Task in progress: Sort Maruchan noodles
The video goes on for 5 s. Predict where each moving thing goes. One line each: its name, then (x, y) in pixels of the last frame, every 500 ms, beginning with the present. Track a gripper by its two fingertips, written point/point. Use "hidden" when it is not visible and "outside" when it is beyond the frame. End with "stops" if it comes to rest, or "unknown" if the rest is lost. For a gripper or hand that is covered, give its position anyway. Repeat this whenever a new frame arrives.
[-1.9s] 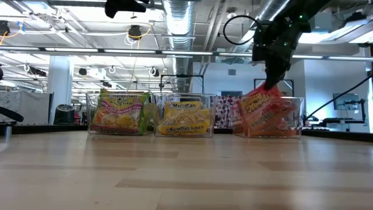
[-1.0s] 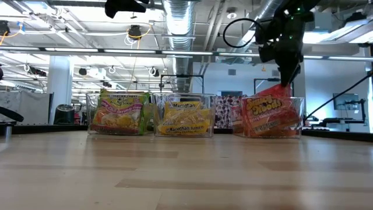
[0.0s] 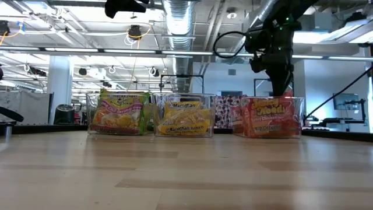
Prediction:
robot's left gripper: (146, 10)/(148, 3) (146, 11)/(148, 3) outside outside outside outside outside outside outside outside outside
robot's right gripper: (275, 98)/(276, 100) (274, 90)/(276, 92) (277, 67)/(280, 70) (281, 43)/(286, 52) (283, 3)/(287, 18) outside/(292, 17) outside/(280, 14) outside/(269, 8) outside/(268, 8) outside/(266, 10) outside/(266, 10)

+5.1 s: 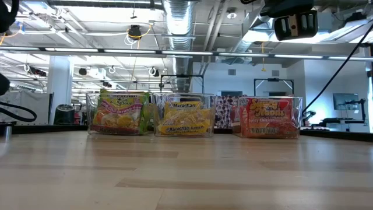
yellow creamy chicken ramen packet: hidden hidden hidden hidden hidden (145, 68) (156, 65) (176, 61) (196, 57) (204, 62) (204, 74)
robot's left gripper: outside outside outside outside (59, 73)/(59, 73) (123, 52)/(123, 52) (155, 37)/(155, 37) (177, 31)/(177, 31) (184, 36)/(184, 36) (187, 45)/(186, 42) (191, 39)/(192, 33)
robot's right gripper: outside/(265, 11) outside/(263, 12) outside/(263, 12) outside/(260, 15) outside/(255, 19) (241, 9)/(241, 28) (228, 7)/(230, 38) (225, 7)/(227, 39) (220, 25)/(222, 38) (217, 35)/(217, 37) (215, 53)/(215, 54)

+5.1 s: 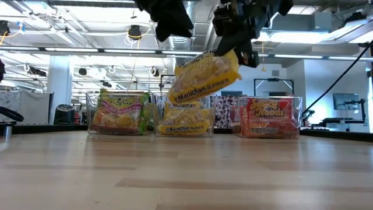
yellow creamy chicken ramen packet: (205, 76) (188, 70) (185, 61) (188, 62) (187, 55) (185, 63) (183, 78) (183, 91) (183, 98) (184, 105) (183, 105)
robot's left gripper: (191, 35)/(192, 29) outside outside outside outside outside outside outside outside stops
robot's right gripper: (214, 55)/(215, 56) (200, 56)/(200, 56) (195, 49)/(195, 49) (200, 58)/(200, 58) (197, 35)/(197, 35) (190, 50)/(190, 50) (191, 67)/(191, 67) (186, 79)/(186, 79) (189, 89)/(189, 90) (193, 91)/(194, 93) (193, 90)/(196, 94)

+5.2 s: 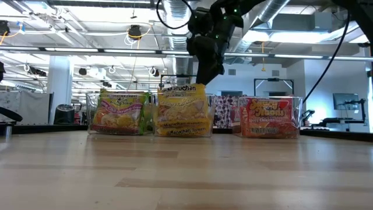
red spicy chicken noodle packet: (269, 117) (269, 117) (269, 117) (269, 117) (269, 117) (269, 117) (269, 117) (269, 117) (268, 117) (260, 117) (260, 117)
clear plastic bin: (266, 117) (266, 117) (266, 117) (266, 117) (266, 117) (266, 117) (266, 117) (266, 117) (266, 117) (253, 117) (253, 117)
robot's left gripper: outside outside outside (156, 1)/outside (156, 1)/outside (155, 2)/outside (154, 2)/outside (155, 2)/outside (155, 2)/outside (153, 3)/outside (151, 4)/outside
robot's right gripper: (196, 82)/(199, 86) (188, 62)/(190, 71) (186, 86)/(188, 95) (182, 93)/(186, 100) (196, 70)/(199, 79) (232, 80)/(236, 83) (267, 94)/(270, 94) (288, 106)/(291, 106) (282, 112)/(285, 112) (270, 113)/(273, 113) (265, 84)/(267, 84)

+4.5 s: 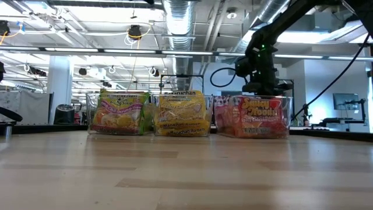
red spicy chicken noodle packet: (260, 117) (260, 117) (260, 117) (258, 117) (252, 117) stops
robot's left gripper: (153, 3)/outside (151, 4)/outside (150, 5)/outside (152, 3)/outside (151, 4)/outside outside outside (116, 8)/outside (93, 31)/(88, 23) (95, 50)/(89, 43) (97, 62)/(93, 55)
robot's right gripper: (270, 113)/(273, 113) (265, 84)/(267, 84) (263, 77)/(264, 79) (261, 93)/(262, 94) (250, 99)/(251, 101) (236, 74)/(237, 76) (211, 32)/(211, 35) (209, 33)/(210, 36) (198, 17)/(200, 22) outside outside

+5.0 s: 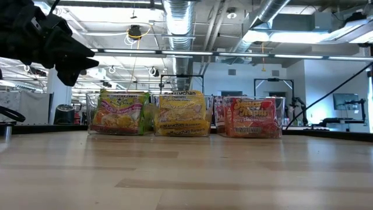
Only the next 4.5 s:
robot's right gripper: outside outside (290, 13)/(287, 19) (307, 21)/(302, 27) (301, 48)/(297, 53) stops

